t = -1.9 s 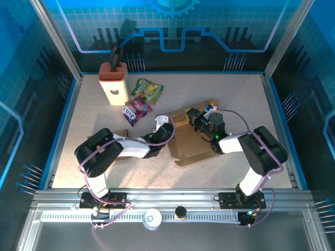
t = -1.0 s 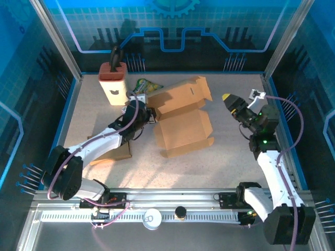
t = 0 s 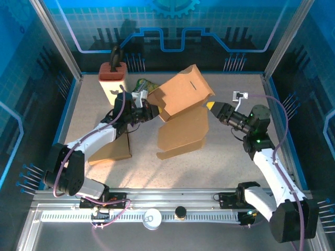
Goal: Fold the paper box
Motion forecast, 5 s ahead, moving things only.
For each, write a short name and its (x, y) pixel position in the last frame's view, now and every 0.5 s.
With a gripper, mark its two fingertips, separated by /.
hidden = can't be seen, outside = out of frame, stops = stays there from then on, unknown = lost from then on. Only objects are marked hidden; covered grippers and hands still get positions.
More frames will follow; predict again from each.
robot's right gripper: (208, 104)/(211, 107) (202, 101)/(206, 104) (217, 89)/(220, 89) (207, 82)/(209, 83) (201, 83)/(201, 83) (201, 84)/(201, 85) (205, 83)/(206, 84) (196, 91)/(199, 90) stops

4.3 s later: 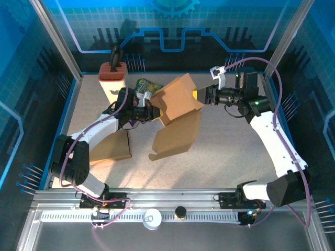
brown cardboard box with flaps: (176, 114) (176, 114) (176, 114) (177, 114) (180, 114) (183, 115) (185, 117) (187, 119) (188, 126) (185, 138) (182, 139)
robot's left gripper: (162, 114)/(163, 114) (162, 114)/(163, 114) (162, 114)/(163, 114) (163, 114)/(163, 114) (163, 114)/(163, 114) (162, 116)/(162, 115) (164, 115)/(164, 115) (164, 115)/(164, 115) (164, 115)/(164, 115) (165, 130)/(166, 130) (162, 131)/(165, 130)
robot's right gripper: (194, 93)/(197, 92) (194, 93)/(198, 91) (194, 92)/(199, 90) (193, 93)/(196, 91) (192, 94)/(198, 91) (194, 94)/(199, 91) (200, 92)/(203, 91) (204, 90)/(204, 90) (205, 92)/(205, 92) (205, 114)/(205, 114) (204, 118)/(204, 118)

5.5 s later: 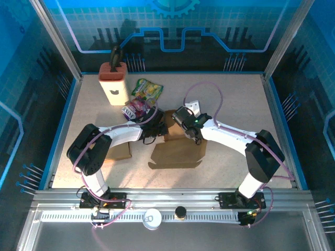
brown cardboard box with flaps: (180, 139) (187, 136) (194, 134) (196, 133) (203, 131) (201, 131) stops
robot's left gripper: (163, 130)/(165, 130) (157, 124)/(169, 121) (154, 130)/(164, 128) (155, 142)/(166, 140) (143, 136)/(151, 133) (172, 140)/(179, 138) (176, 138)/(184, 136) (177, 139)/(185, 137) (176, 139)/(184, 137) (176, 138)/(184, 137) (170, 135)/(180, 133)
robot's right gripper: (202, 119)/(203, 118) (209, 125)/(209, 125) (225, 139)/(225, 140) (222, 149)/(222, 149) (219, 151)/(219, 151) (212, 151)/(212, 152) (207, 150)/(211, 155) (211, 134)/(219, 145) (193, 116)/(205, 117) (182, 125)/(189, 124) (185, 120)/(185, 120)

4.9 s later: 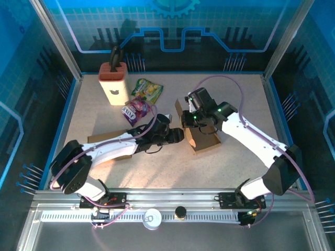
brown cardboard box with flaps: (198, 131) (205, 140) (207, 143) (207, 143) (207, 143) (195, 136) (189, 134) (185, 133) (184, 132) (184, 131) (181, 129)
robot's left gripper: (173, 137)/(182, 135) (159, 133)/(169, 132) (169, 143)/(180, 149) (179, 137)/(187, 141) (184, 140)/(184, 140) (168, 131)/(168, 131) (162, 131)/(163, 131) (160, 129)/(160, 129) (158, 128)/(158, 128) (158, 128)/(158, 128) (156, 123)/(156, 123)
robot's right gripper: (183, 121)/(183, 121) (201, 115)/(201, 115) (207, 119)/(207, 119) (207, 118)/(207, 118) (205, 115)/(208, 118) (216, 103)/(228, 105) (208, 109)/(217, 108) (203, 109)/(209, 107) (200, 110)/(205, 108) (199, 111)/(202, 110) (200, 112)/(200, 112)

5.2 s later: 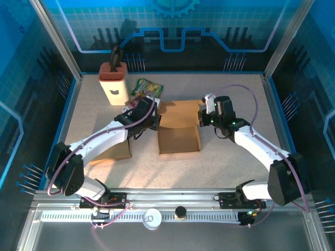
brown cardboard box with flaps: (179, 128) (182, 119) (183, 120) (184, 125) (186, 129) (187, 131) (185, 133) (182, 134) (180, 134) stops
robot's left gripper: (156, 118)/(156, 118) (162, 109)/(162, 109) (165, 108)/(165, 108) (165, 115)/(165, 115) (167, 120)/(167, 120) (169, 125)/(169, 125) (169, 126)/(169, 126) (166, 122)/(166, 122) stops
robot's right gripper: (199, 113)/(199, 113) (204, 108)/(204, 108) (204, 110)/(204, 110) (204, 113)/(204, 113) (204, 116)/(204, 116) (202, 120)/(206, 119) (197, 116)/(211, 116) (199, 131)/(214, 132) (211, 115)/(222, 122) (203, 116)/(209, 124) (199, 123)/(203, 130)

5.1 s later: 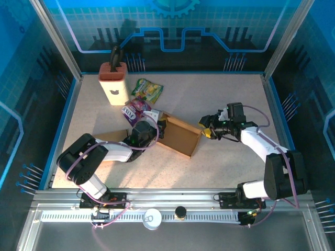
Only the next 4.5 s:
brown cardboard box with flaps: (178, 135) (178, 137) (178, 138) (178, 140) (178, 140) (178, 140) (177, 140) (177, 141) (178, 143) (179, 143)
robot's left gripper: (165, 119)/(165, 119) (162, 124)/(162, 124) (161, 131)/(164, 132) (156, 135)/(164, 135) (150, 146)/(158, 145) (141, 128)/(152, 124) (153, 127)/(163, 126) (153, 133)/(162, 132) (155, 136)/(162, 136) (157, 141)/(162, 140)
robot's right gripper: (198, 124)/(202, 131) (195, 129)/(199, 133) (197, 135)/(201, 138) (197, 135)/(201, 138) (198, 135)/(202, 138) (199, 136)/(203, 139) (198, 137)/(205, 141) (197, 140)/(205, 144) (195, 143)/(201, 146) (196, 141)/(200, 143)

